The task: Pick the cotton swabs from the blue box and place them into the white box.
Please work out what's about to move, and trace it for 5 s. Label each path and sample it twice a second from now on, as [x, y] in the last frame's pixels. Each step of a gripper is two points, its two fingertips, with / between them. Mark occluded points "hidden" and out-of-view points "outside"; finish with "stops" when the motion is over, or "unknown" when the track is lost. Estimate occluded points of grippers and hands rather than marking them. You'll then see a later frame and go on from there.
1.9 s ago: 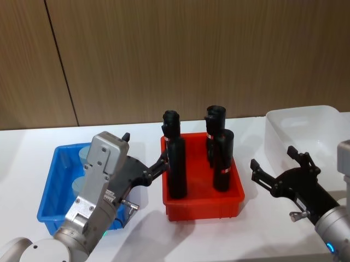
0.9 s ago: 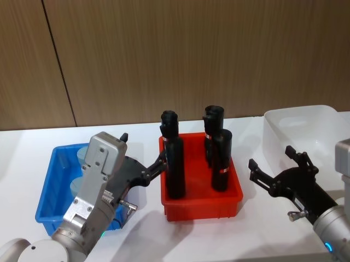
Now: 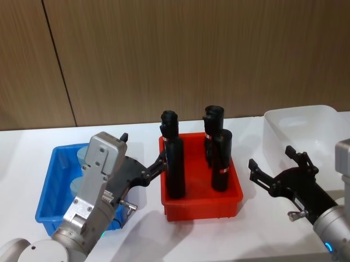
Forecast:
cotton swab jar with blue lid: [84, 194] [84, 194] hidden hidden [84, 194] [84, 194] [84, 194] [84, 194] [85, 194] [86, 193] [86, 183]
robot's left gripper: [126, 139]/[162, 155] [126, 139]/[161, 155] [119, 141]/[154, 155] [99, 150]/[134, 159] [83, 161]/[118, 167] [69, 170]/[104, 173] [63, 177]/[96, 178] [62, 182]/[95, 182] [70, 185]/[101, 187] [77, 189]/[101, 191] [77, 178]/[98, 182]

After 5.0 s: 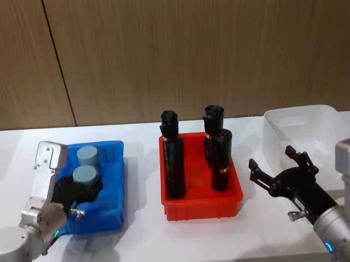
cotton swab jar with blue lid: [86, 183] [98, 165] [128, 154] [167, 147] [195, 141] [205, 138] [210, 137] [212, 136] stops
robot's left gripper: [77, 178]/[98, 182] [87, 157]/[108, 163] [118, 144]/[138, 151] [156, 137]/[174, 146] [191, 129]/[207, 138] [203, 126]/[219, 135] [206, 125]/[222, 133] stops
robot's right gripper: [251, 161]/[287, 148] [251, 161]/[287, 148] [251, 161]/[287, 148] [251, 161]/[287, 148] [251, 161]/[287, 148] [251, 161]/[287, 148] [248, 165]/[282, 151] [238, 169]/[268, 154] [230, 161]/[257, 147] [220, 157]/[245, 143] [208, 161]/[233, 145]

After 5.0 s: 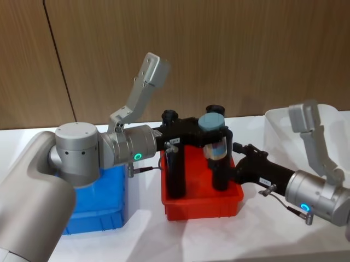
cotton swab jar with blue lid: [213, 136] [212, 136] [212, 136] [212, 136] [214, 134] [214, 132] [219, 132] [244, 128] [281, 120] [303, 121] [322, 125]
robot's right gripper: [208, 161]/[233, 145] [202, 160]/[226, 144] [200, 157]/[224, 140] [204, 152]/[219, 141] [204, 149]/[219, 139] [203, 147]/[218, 136] [208, 146]/[224, 136] [234, 143]/[250, 134] [269, 133]/[287, 126] [300, 130]/[319, 125] [312, 134]/[332, 131]

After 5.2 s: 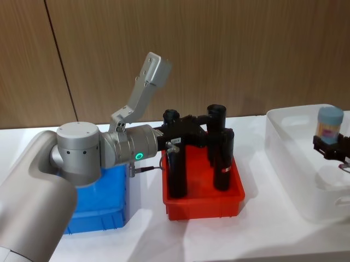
cotton swab jar with blue lid: [329, 126] [325, 174] [327, 176] stops
robot's left gripper: [203, 122]/[228, 135] [203, 122]/[228, 135] [203, 122]/[228, 135] [203, 122]/[228, 135] [203, 122]/[228, 135] [202, 123]/[227, 136] [184, 128]/[210, 143] [162, 133]/[191, 150] [142, 137]/[175, 154] [127, 139]/[163, 155] [126, 139]/[162, 155]
robot's right gripper: [314, 137]/[333, 135] [311, 145]/[336, 142] [309, 145]/[339, 142] [310, 138]/[341, 134] [315, 125]/[349, 119] [316, 121]/outside [289, 137]/[323, 128] [261, 155]/[295, 143] [251, 161]/[287, 148] stops

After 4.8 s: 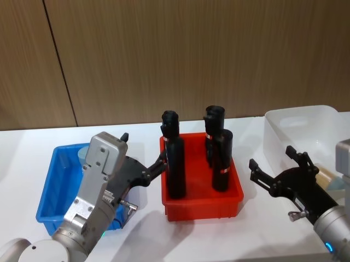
robot's right gripper: [251, 161]/[287, 148] [251, 161]/[287, 149] [251, 161]/[287, 149] [250, 158]/[284, 144] [243, 150]/[273, 135] [236, 143]/[262, 130] [226, 141]/[250, 128] [218, 144]/[242, 130] [214, 142]/[237, 129] stops

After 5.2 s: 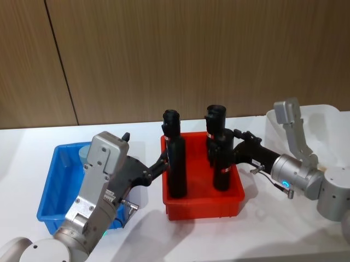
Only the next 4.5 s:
black garbage bag roll: [223, 160] [224, 158] [223, 151] [224, 134] [235, 109] [263, 91] [295, 94] [321, 111] [320, 126] [305, 148]
robot's right gripper: [210, 144]/[233, 131] [209, 142]/[226, 132] [211, 135]/[222, 129] [212, 117]/[222, 111] [224, 89]/[236, 83] [251, 69]/[265, 63] [282, 72]/[297, 66] [306, 90]/[321, 85] [317, 103]/[336, 98] [314, 107]/[347, 98]

